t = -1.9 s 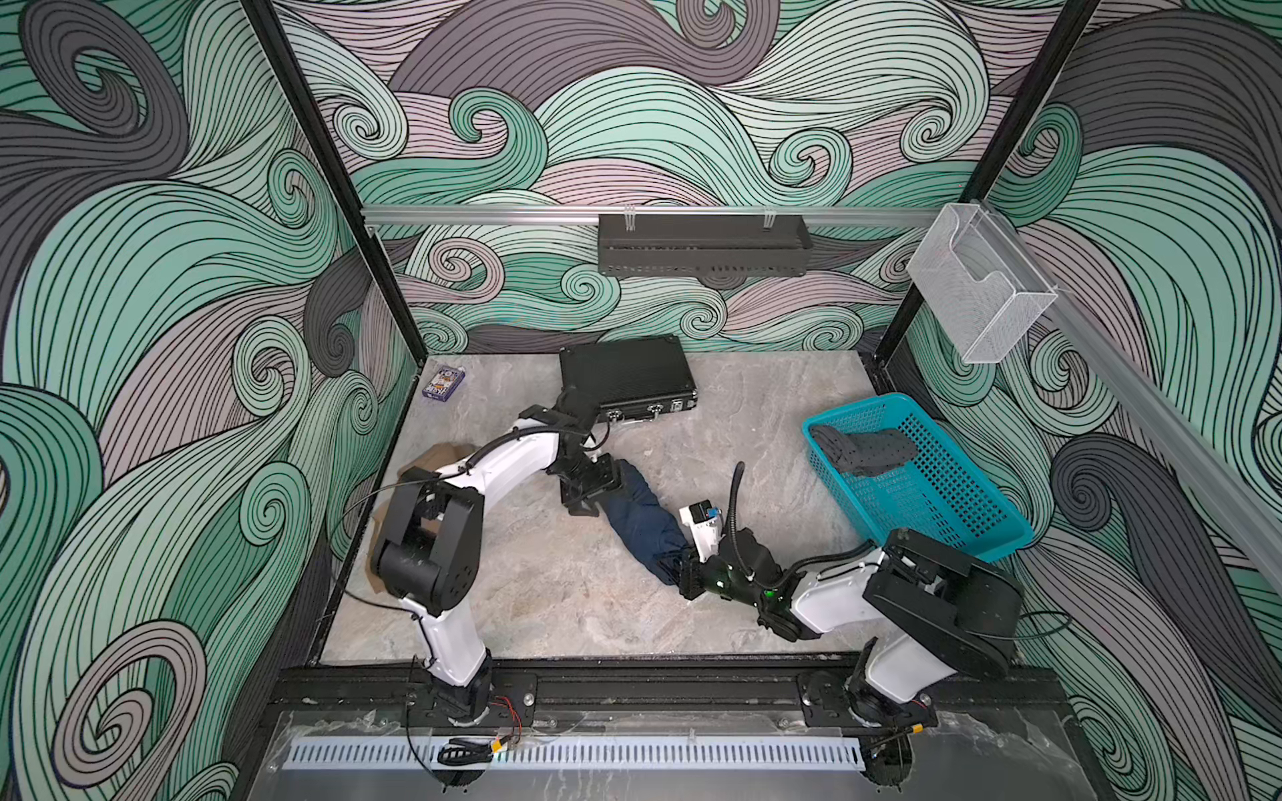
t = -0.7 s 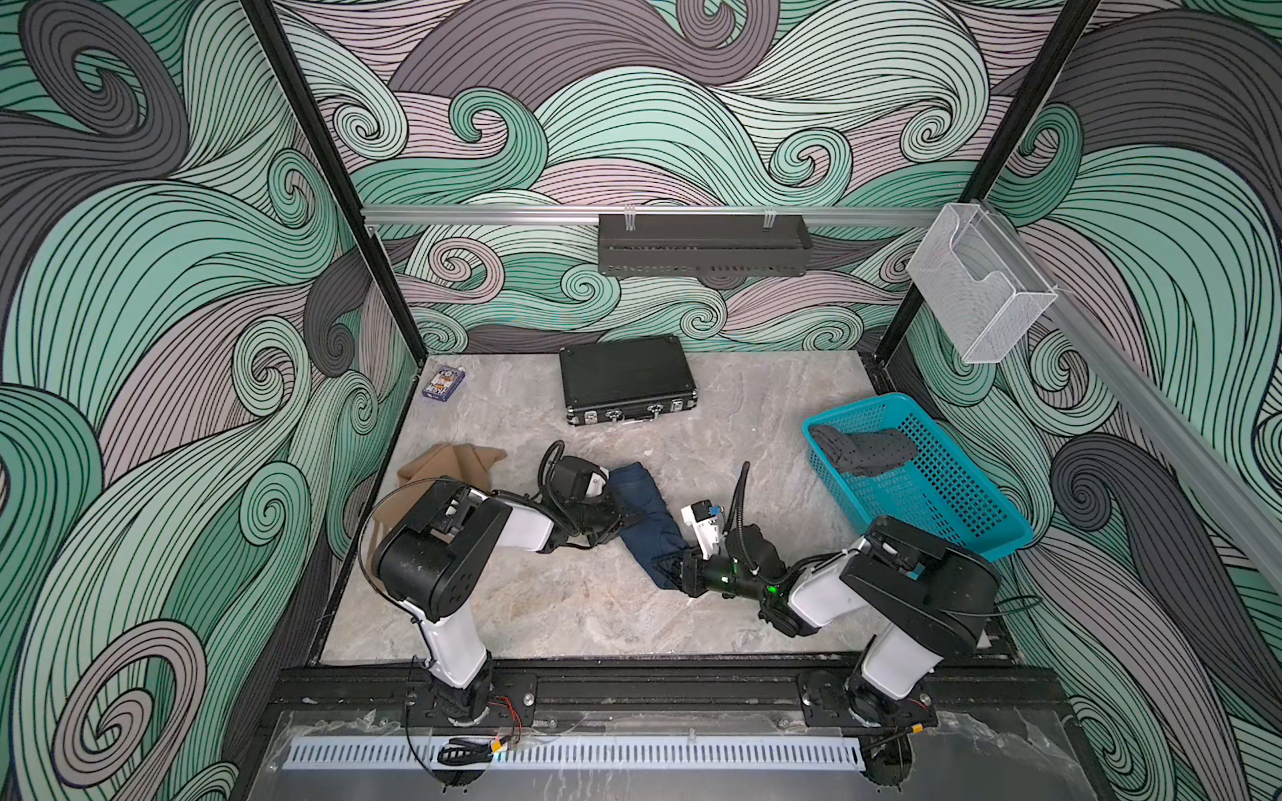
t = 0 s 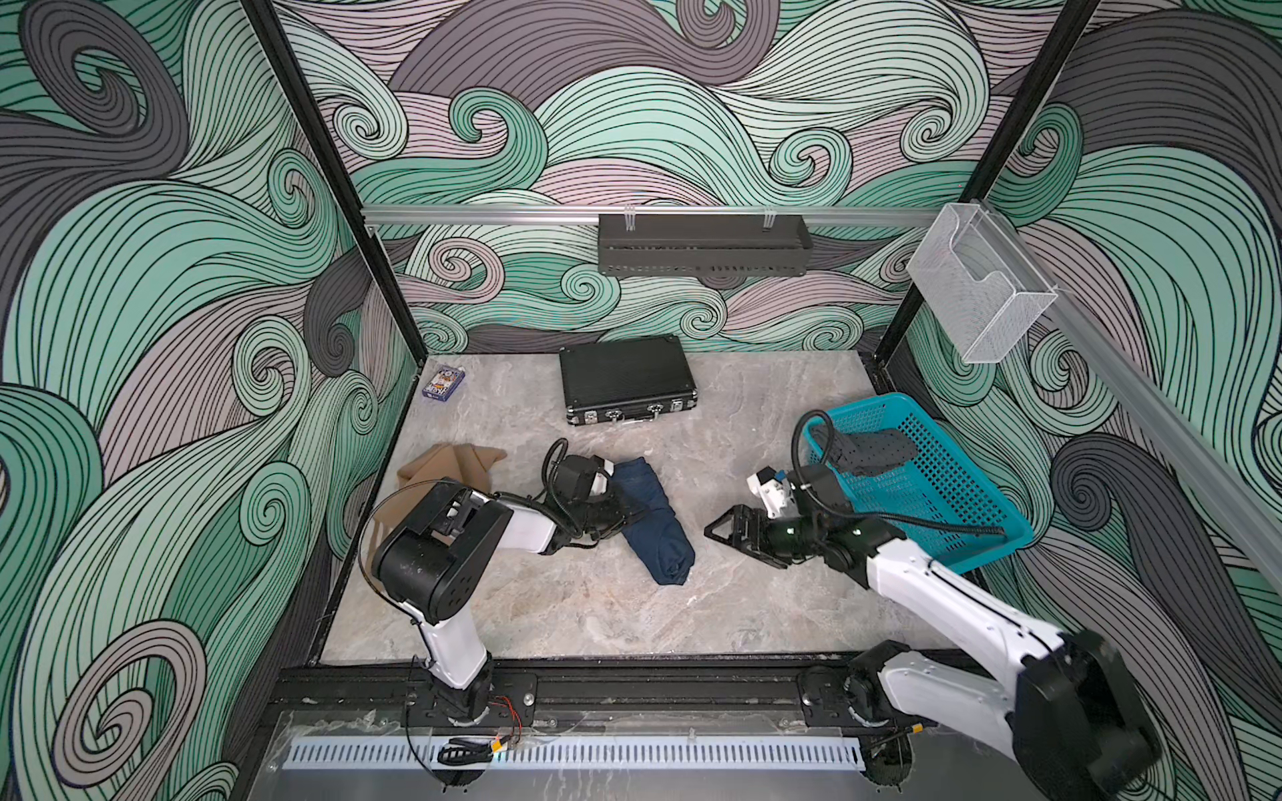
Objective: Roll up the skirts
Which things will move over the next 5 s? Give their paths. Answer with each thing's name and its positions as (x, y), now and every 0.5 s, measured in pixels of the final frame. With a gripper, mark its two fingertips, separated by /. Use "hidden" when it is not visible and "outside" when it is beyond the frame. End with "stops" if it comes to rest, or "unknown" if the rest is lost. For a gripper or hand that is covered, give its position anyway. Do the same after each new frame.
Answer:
navy blue skirt: (653, 521) (661, 527) (661, 527) (664, 527) (670, 529) (677, 526) (721, 497) (844, 464) (896, 484) (916, 493) (895, 488)
left gripper: (635, 509)/(621, 531) (649, 511)/(635, 531) (649, 509)/(635, 531) (653, 509)/(639, 529) (659, 509)/(646, 529) (669, 501)/(656, 521) (679, 438)/(667, 459) (658, 429)/(659, 446) (671, 472)/(670, 484) (676, 488)/(674, 498) (677, 489)/(675, 499)
right gripper: (705, 529)/(713, 539) (681, 549)/(693, 571) (683, 579)/(695, 591) (692, 544)/(701, 564) (682, 539)/(699, 557) (675, 541)/(692, 556) (715, 519)/(728, 535) (840, 484)/(847, 509) (895, 494)/(898, 519) (915, 499)/(917, 525) (894, 494)/(897, 519)

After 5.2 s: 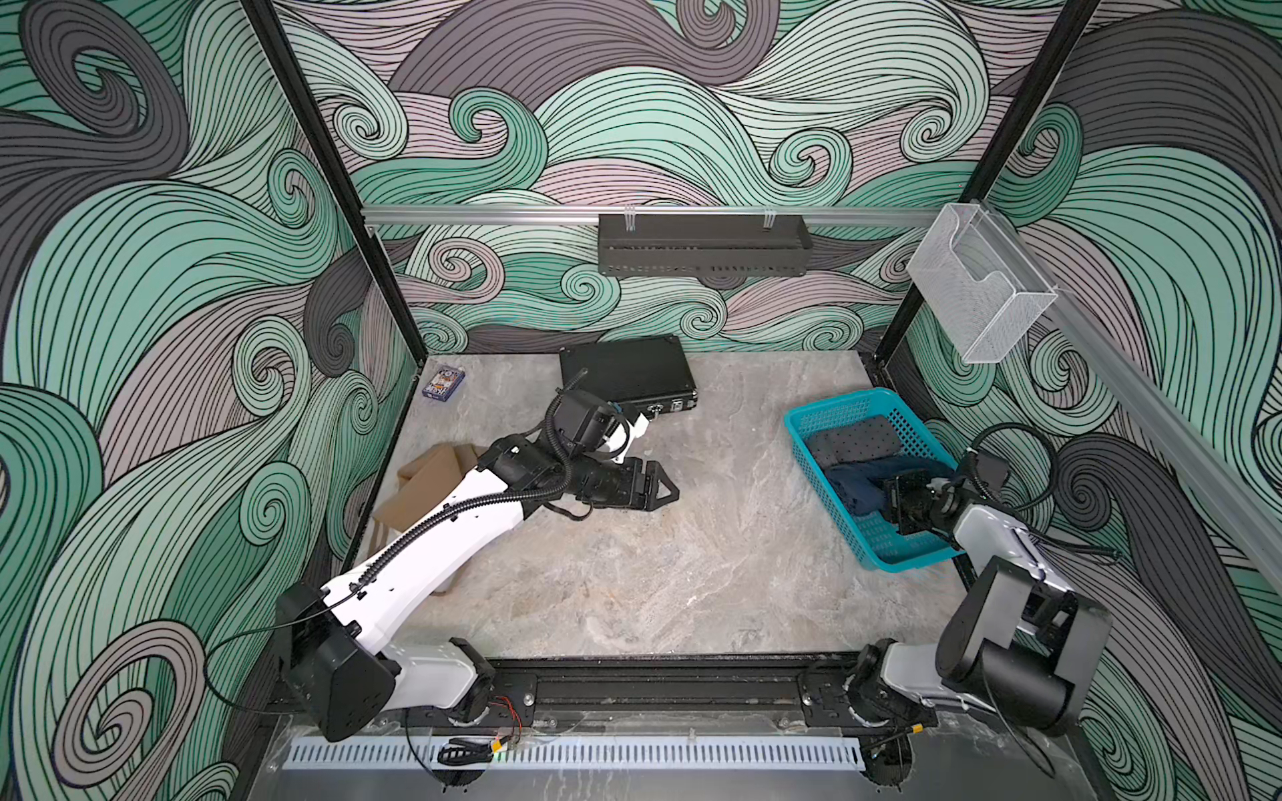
navy blue skirt: (883, 485) (857, 467) (848, 461) (851, 469) (850, 472) (870, 468) (885, 465) stops
brown skirt: (429, 507) (429, 507) (429, 507) (429, 507) (429, 507) (429, 507) (430, 507) (439, 511) (480, 508) (596, 487) (602, 488)
teal plastic basket: (883, 477) (851, 451) (840, 442) (848, 452) (851, 455) (875, 451) (897, 448) stops
gray dotted skirt: (853, 441) (822, 419) (813, 412) (816, 421) (819, 423) (848, 419) (873, 417) stops
left gripper: (677, 489)/(675, 499) (672, 489)/(670, 499) (668, 488)/(666, 500) (666, 487)/(664, 499) (655, 479)/(653, 491) (616, 459)/(614, 479) (535, 442)/(535, 462) (477, 464)/(453, 496) (527, 457)/(500, 486) (604, 483)/(563, 513) (562, 475)/(524, 515)
right gripper: (883, 491)/(887, 515) (850, 479)/(853, 503) (851, 462)/(856, 487) (861, 459)/(875, 488) (794, 435)/(802, 458) (756, 422)/(759, 444) (758, 418)/(759, 433) (690, 492)/(696, 516) (698, 485)/(703, 509) (713, 481)/(716, 504) (690, 491)/(698, 514)

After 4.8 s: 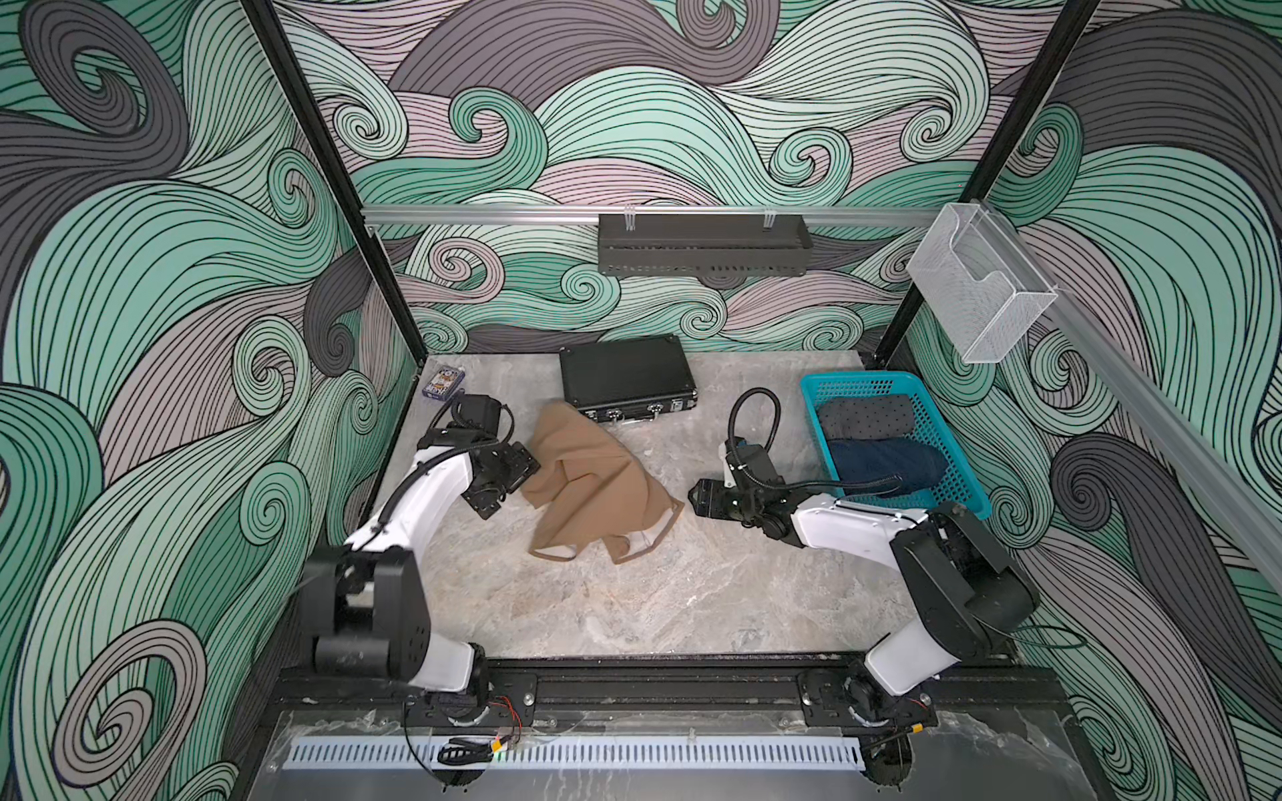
brown skirt: (597, 487) (613, 491) (614, 491) (606, 485) (632, 490) (661, 507) (672, 509) (680, 504) (681, 501) (671, 501) (643, 510)
left gripper: (537, 467)/(495, 515) (611, 493)/(583, 517) (601, 447)/(581, 469) (548, 453)/(524, 486) (534, 392)/(520, 413) (592, 478)/(567, 501) (607, 528)/(579, 551) (607, 512)/(590, 527) (601, 488)/(594, 498) (588, 472)/(581, 482) (562, 414)/(547, 442)
right gripper: (689, 493)/(697, 515) (691, 487)/(699, 513) (687, 493)/(694, 519) (640, 510)/(644, 527) (692, 477)/(697, 490) (730, 491)/(733, 508) (747, 505)/(750, 524) (755, 504)/(758, 523) (760, 503)/(762, 519) (761, 504)/(765, 514) (723, 439)/(743, 457)

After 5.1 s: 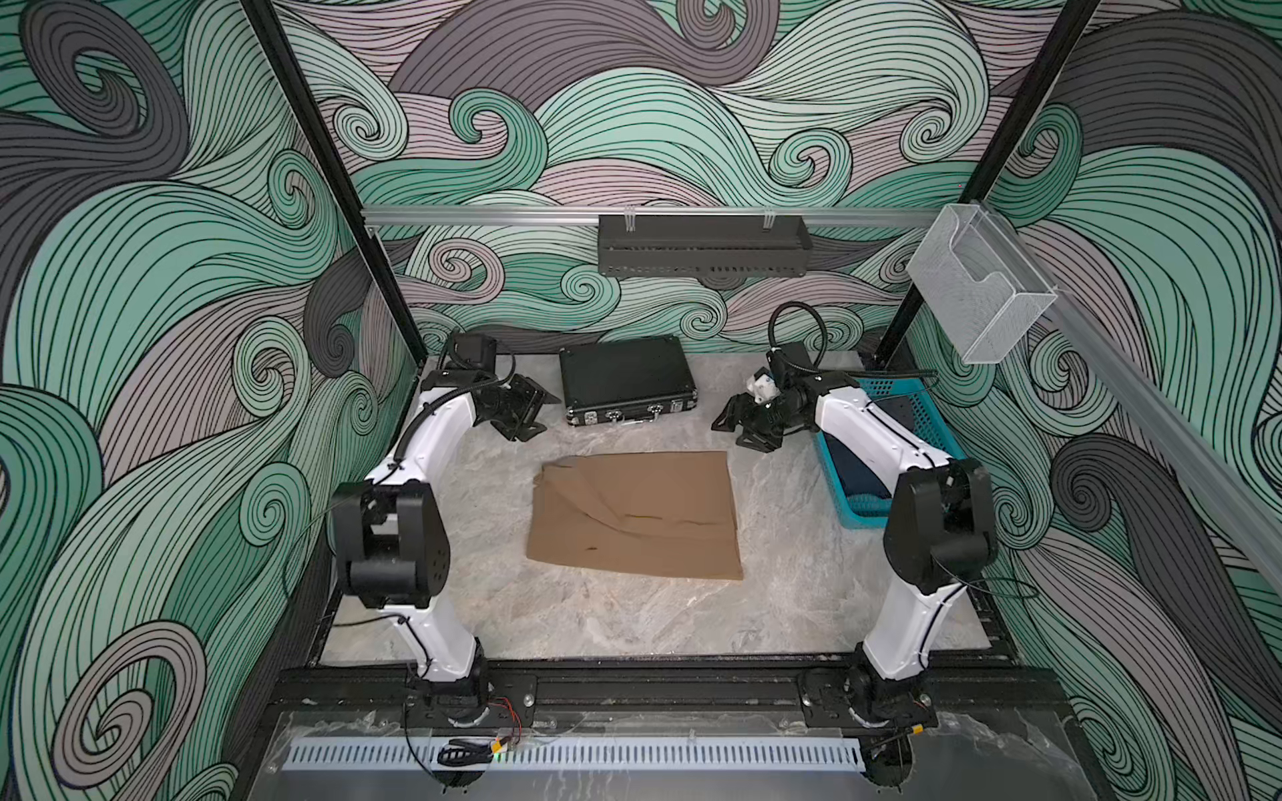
left gripper: (557, 400)/(539, 433) (553, 459)/(529, 493) (553, 477)/(533, 506) (553, 470)/(534, 496) (551, 437)/(538, 453) (549, 409)/(543, 415) (556, 449)/(550, 456) (539, 487)/(532, 495) (539, 481)/(525, 494) (544, 465)/(524, 483) (548, 449)/(529, 465)
right gripper: (713, 423)/(737, 443) (713, 501)/(739, 517) (712, 513)/(735, 527) (716, 502)/(733, 515) (720, 466)/(731, 475) (723, 434)/(729, 440) (728, 449)/(734, 455) (716, 513)/(722, 521) (712, 511)/(724, 522) (710, 490)/(730, 504) (711, 473)/(730, 487)

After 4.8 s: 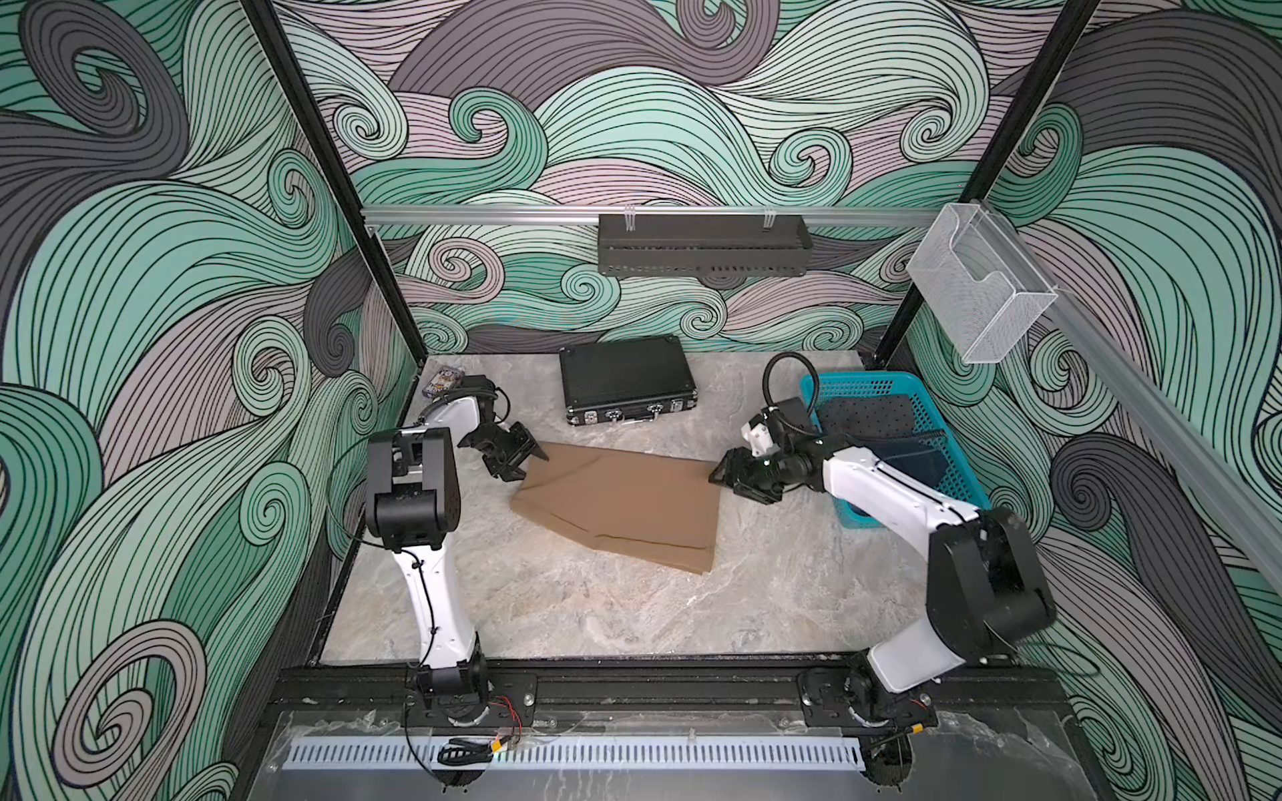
left gripper: (547, 455)/(523, 477) (549, 441)/(539, 447) (557, 398)/(541, 413) (533, 429)/(507, 453) (525, 461)/(503, 483) (525, 463)/(507, 481) (525, 451)/(515, 477) (548, 488)/(529, 507) (555, 503)/(529, 525) (548, 513)/(527, 536) (552, 528)/(537, 545)
right gripper: (709, 477)/(733, 493) (713, 469)/(725, 479) (719, 473)/(731, 485) (655, 495)/(675, 503) (661, 545)/(679, 557) (663, 547)/(679, 559) (673, 543)/(687, 555) (703, 531)/(714, 545) (722, 523)/(734, 536) (701, 519)/(718, 530) (699, 520)/(718, 530)

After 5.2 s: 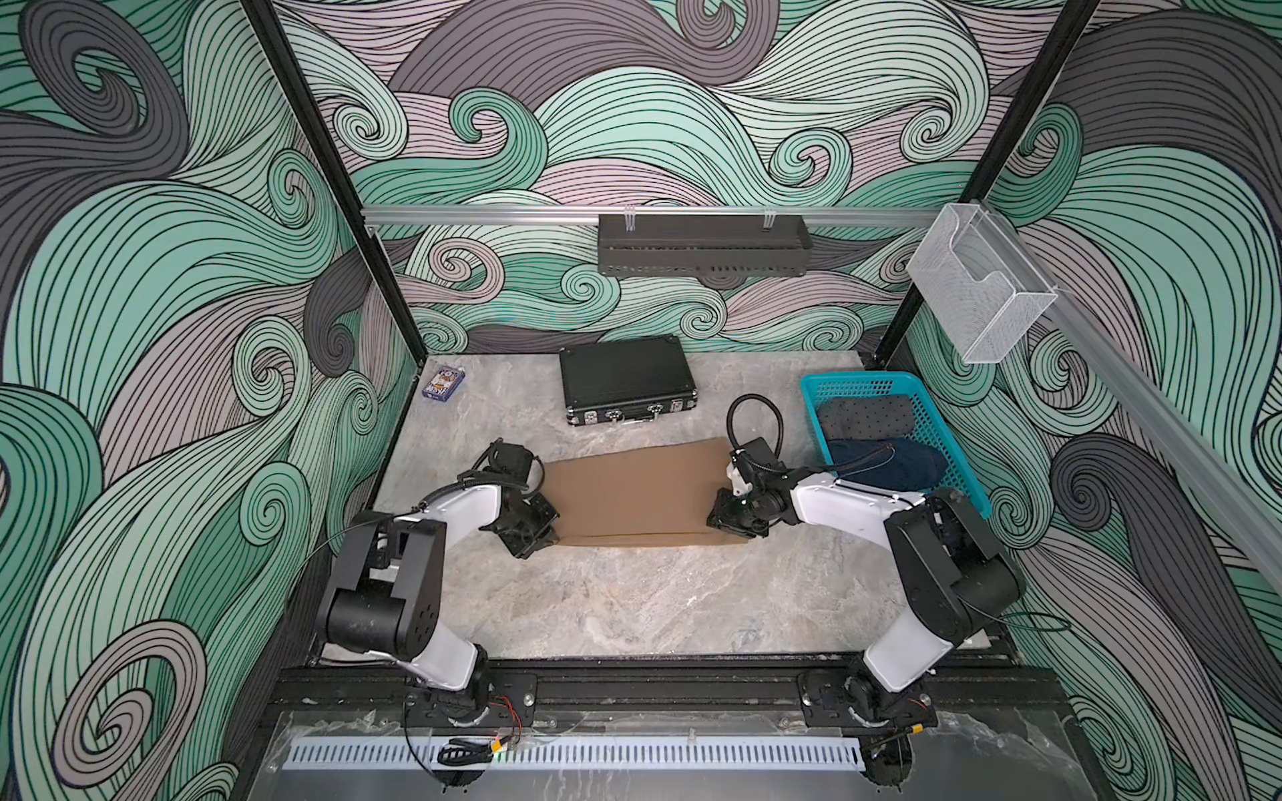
brown skirt: (645, 495) (654, 505) (662, 515) (669, 523) (670, 522) (673, 519) (673, 521) (671, 524) (669, 527) (664, 527) (660, 522)
left gripper: (557, 533)/(543, 549) (550, 526)/(531, 546) (544, 518)/(520, 543) (540, 516)/(513, 544) (546, 530)/(523, 562) (560, 535)/(536, 573) (576, 538)/(551, 574) (579, 546)/(553, 583) (583, 555)/(555, 591) (566, 545)/(552, 562) (563, 533)/(548, 542)
right gripper: (709, 521)/(727, 531) (655, 551)/(671, 566) (602, 582)/(616, 602) (553, 610)/(566, 633) (540, 619)/(557, 643) (580, 615)/(609, 644) (602, 621)/(626, 646) (606, 612)/(632, 630) (611, 603)/(637, 615) (606, 591)/(627, 596) (599, 584)/(620, 591)

